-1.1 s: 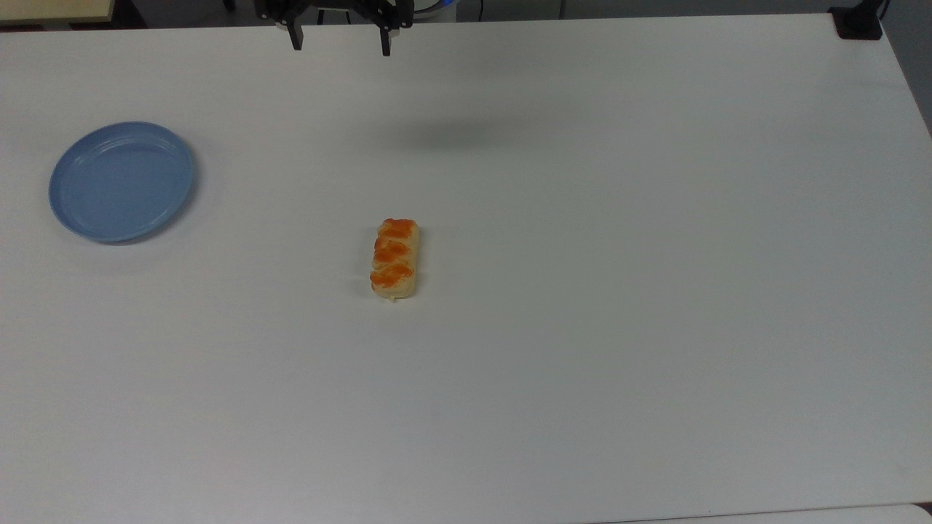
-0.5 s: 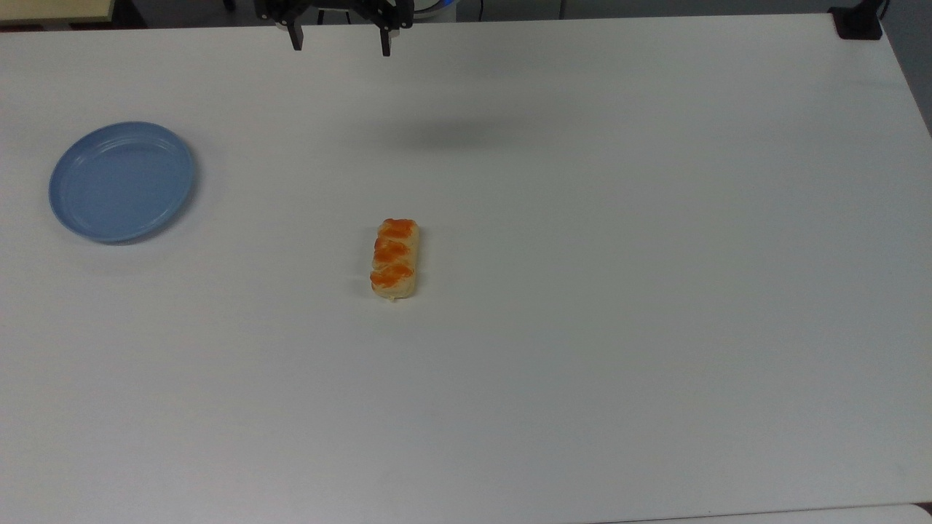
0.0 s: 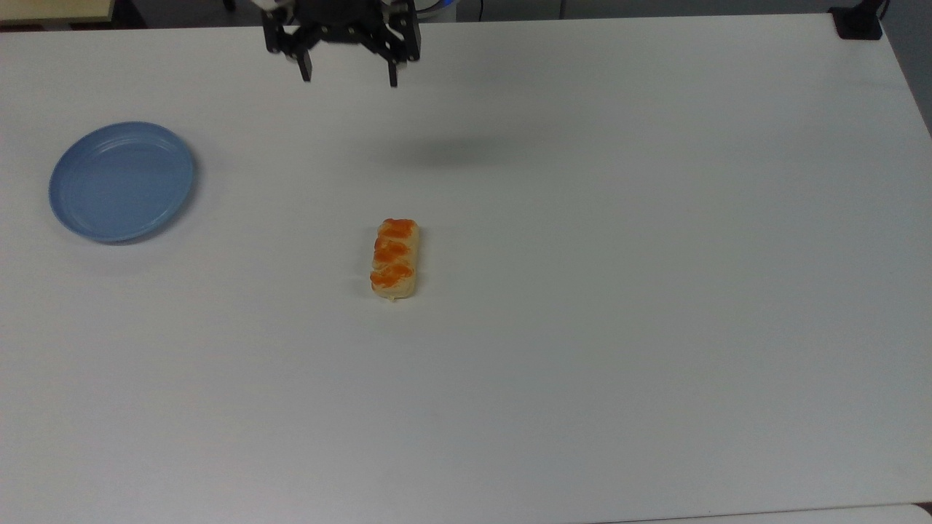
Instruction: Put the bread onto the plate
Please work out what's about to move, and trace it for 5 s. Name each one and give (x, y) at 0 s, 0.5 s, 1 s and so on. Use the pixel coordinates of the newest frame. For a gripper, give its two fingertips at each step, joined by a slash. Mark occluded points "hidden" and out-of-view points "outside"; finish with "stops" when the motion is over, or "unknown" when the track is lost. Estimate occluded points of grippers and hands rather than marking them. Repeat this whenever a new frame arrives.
golden bread loaf: (395, 259) (395, 259) (395, 259) (393, 260) (393, 260) (398, 259) (387, 258) (294, 231) (156, 186) (131, 198) (131, 198)
gripper: (309, 73)/(388, 78) (364, 169)/(435, 176) (380, 237)/(445, 249) (378, 259)/(439, 270) (373, 250)/(436, 263) (373, 244)/(434, 256) (389, 250)/(418, 256) (280, 220)/(306, 222) (139, 166)/(166, 166) (120, 193)/(153, 193) (97, 182)/(164, 185)

